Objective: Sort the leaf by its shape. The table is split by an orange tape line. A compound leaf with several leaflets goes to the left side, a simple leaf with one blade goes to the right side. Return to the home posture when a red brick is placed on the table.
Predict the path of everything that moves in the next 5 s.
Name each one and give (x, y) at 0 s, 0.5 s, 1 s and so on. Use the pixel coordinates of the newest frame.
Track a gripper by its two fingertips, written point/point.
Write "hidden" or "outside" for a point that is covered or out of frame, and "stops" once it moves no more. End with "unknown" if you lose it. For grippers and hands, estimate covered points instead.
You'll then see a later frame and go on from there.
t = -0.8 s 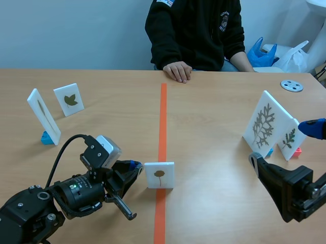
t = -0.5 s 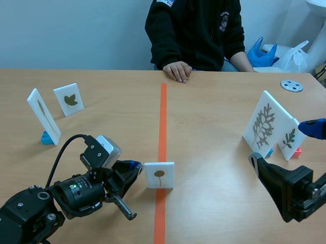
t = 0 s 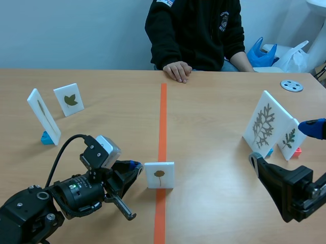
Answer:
small white tile with round brown leaf: (160, 175) (160, 175) (160, 175) (160, 175) (160, 175) (160, 175) (160, 175) (160, 175) (160, 175) (160, 174) (162, 169)
robot's left gripper: (138, 165)/(138, 165) (122, 169)/(122, 169) (100, 175)/(100, 175) (62, 179)/(62, 179) (42, 163)/(73, 194) (69, 176)/(97, 212) (94, 171)/(119, 201) (121, 160)/(146, 187) (141, 160)/(168, 185) (147, 162)/(164, 178) (152, 167)/(158, 172)

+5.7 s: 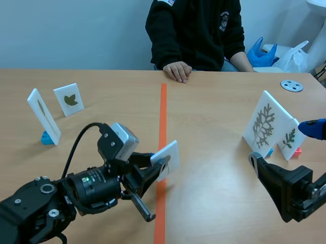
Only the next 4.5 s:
small white tile with round brown leaf: (165, 161) (112, 131) (70, 138) (37, 144) (36, 148) (36, 152) stops
robot's left gripper: (161, 160)/(161, 160) (107, 129)/(107, 129) (36, 128)/(36, 128) (30, 143)/(31, 143) (23, 150)/(31, 149) outside/(36, 125) (28, 122)/(69, 134) (51, 155)/(90, 175) (66, 160)/(104, 181) (66, 160)/(104, 181)

